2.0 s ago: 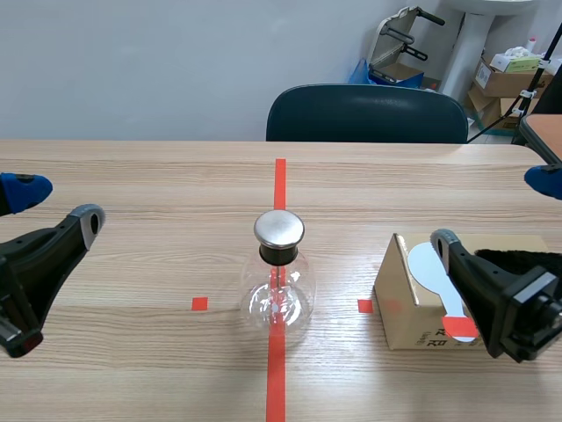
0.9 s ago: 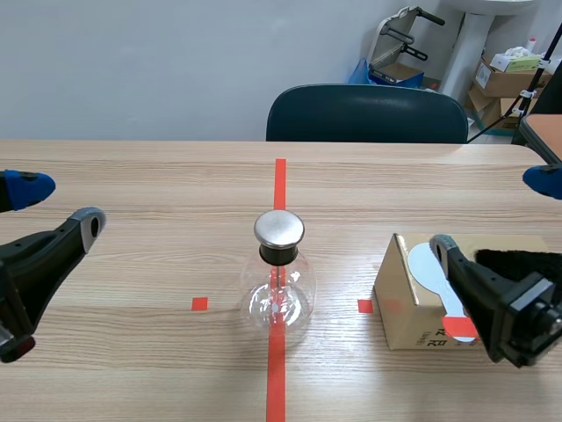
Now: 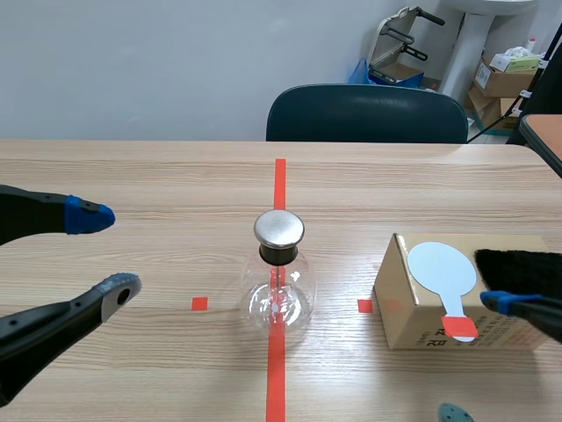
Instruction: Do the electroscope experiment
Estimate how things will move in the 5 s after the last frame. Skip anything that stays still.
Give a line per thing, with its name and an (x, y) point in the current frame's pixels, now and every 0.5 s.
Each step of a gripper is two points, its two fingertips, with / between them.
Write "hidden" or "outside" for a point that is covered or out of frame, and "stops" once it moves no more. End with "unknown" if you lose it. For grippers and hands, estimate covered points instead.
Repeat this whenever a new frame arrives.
robot's left gripper: (112, 221)/(134, 271) (131, 197)/(154, 250) (136, 263)/(152, 316) (115, 304)/(123, 363) (97, 257)/(107, 322) (97, 257)/(107, 322) (97, 257)/(107, 322) (98, 261)/(108, 326) stops
robot's right gripper: (446, 418)/(486, 314) (456, 384)/(493, 315) (448, 366)/(478, 301) (444, 366)/(472, 301) (446, 360)/(465, 310) (452, 342)/(456, 331) (454, 334)/(455, 333) stops

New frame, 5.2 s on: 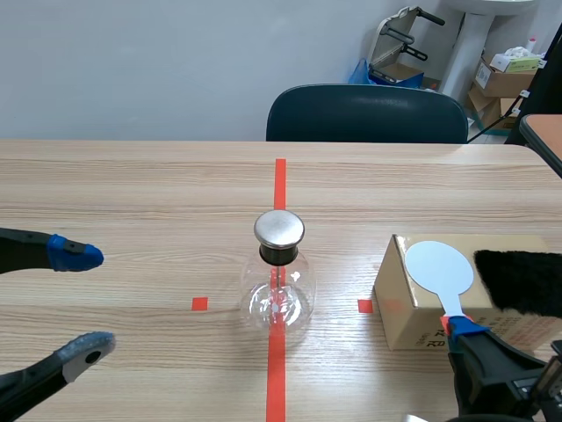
white round paddle with red tape: (443, 282) (443, 282) (443, 282) (443, 282) (443, 282) (433, 228) (423, 173) (404, 155) (376, 183) (363, 193) (367, 196)
robot's left gripper: (98, 262)/(108, 326) (98, 262)/(108, 326) (98, 262)/(108, 326) (98, 263)/(109, 327) (101, 279)/(108, 320) (111, 278)/(111, 278) (161, 294)/(161, 294) (191, 307)/(191, 307) (215, 310)/(215, 310) (173, 304)/(173, 304) (177, 283)/(177, 283)
robot's right gripper: (454, 334)/(455, 333) (454, 334)/(455, 333) (454, 334)/(455, 333) (454, 334)/(455, 333) (454, 333)/(454, 332) (467, 275)/(468, 274) (460, 181)/(461, 180) (407, 225)/(408, 224) (373, 234)/(374, 233) (370, 241)/(371, 239) (372, 240)/(373, 239)

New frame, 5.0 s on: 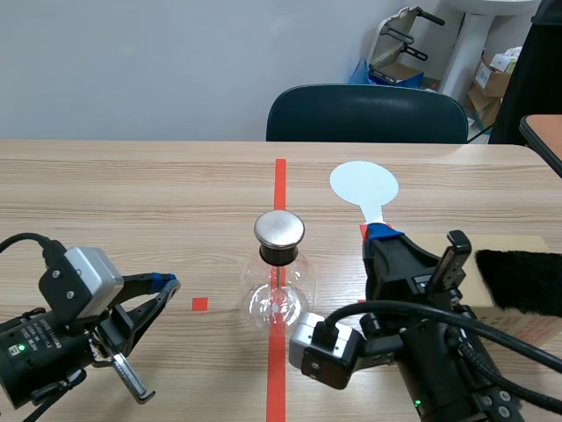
white round paddle with red tape: (367, 196) (367, 196) (367, 196) (367, 196) (367, 196) (367, 196) (367, 196) (367, 196) (364, 197) (346, 199) (328, 202)
robot's left gripper: (177, 283)/(177, 283) (197, 306)/(197, 306) (197, 306)/(197, 306) (198, 307)/(198, 307) (198, 309)/(198, 309) (198, 309)/(198, 309) (198, 309)/(198, 309) (198, 309)/(198, 309) (198, 309)/(198, 309) (200, 309)/(200, 309) (209, 305)/(209, 305)
robot's right gripper: (372, 240)/(373, 239) (372, 240)/(373, 239) (372, 240)/(373, 239) (372, 240)/(373, 239) (372, 240)/(373, 239) (372, 240)/(373, 239) (372, 240)/(373, 239) (372, 240)/(373, 239) (372, 240)/(373, 239) (372, 240)/(373, 239) (341, 248)/(342, 247)

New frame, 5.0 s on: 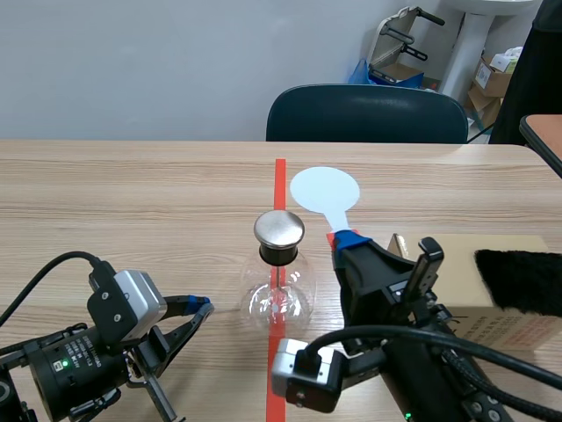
white round paddle with red tape: (328, 202) (260, 226) (253, 230) (310, 212) (406, 194) (407, 198) (357, 207) (300, 219) (286, 224) (286, 224) (363, 204)
robot's left gripper: (209, 305)/(209, 305) (216, 303)/(216, 303) (223, 303)/(223, 303) stops
robot's right gripper: (341, 248)/(342, 247) (279, 280)/(279, 279) (271, 287)/(271, 285) (323, 255)/(323, 254) (404, 237)/(404, 236) (419, 237)/(420, 235) (364, 251)/(364, 250) (315, 268)/(315, 267) (307, 272)/(307, 271) (307, 272)/(307, 271) (369, 249)/(369, 248)

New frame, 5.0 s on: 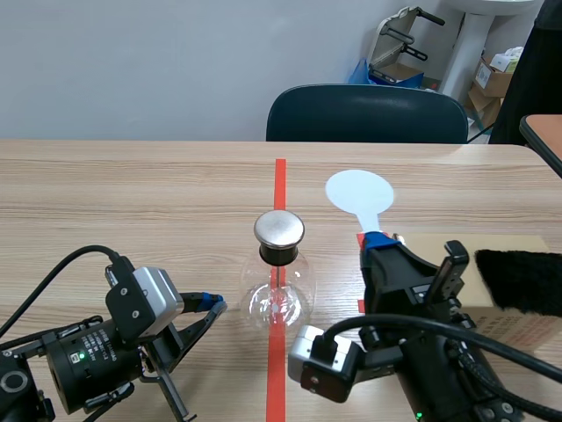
white round paddle with red tape: (363, 204) (413, 201) (413, 201) (413, 201) (413, 201) (409, 201) (400, 201) (454, 213) (518, 221) (543, 239) (537, 266)
robot's left gripper: (222, 303)/(222, 303) (222, 303)/(222, 303) (222, 303)/(222, 303) (222, 303)/(222, 303) (222, 303)/(222, 303) (222, 303)/(222, 303) (190, 301)/(190, 301) (135, 333)/(149, 369) (85, 388)/outside (70, 348)/(84, 398) (94, 376)/outside
robot's right gripper: (369, 249)/(369, 248) (411, 244)/(412, 243) (411, 244)/(412, 243) (411, 244)/(412, 243) (411, 244)/(412, 243) (411, 244)/(412, 243) (401, 244)/(401, 243) (459, 244)/(460, 243) (559, 283)/(560, 282) outside outside

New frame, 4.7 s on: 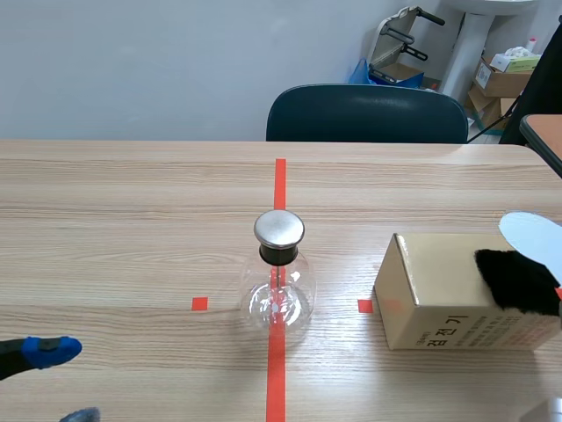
white round paddle with red tape: (544, 252) (531, 275) (518, 298) (525, 309) (560, 302) (560, 302) (560, 302) (560, 306) (544, 309) (526, 310) (526, 310)
robot's left gripper: (75, 353)/(89, 407) (102, 380)/outside (102, 379)/outside stops

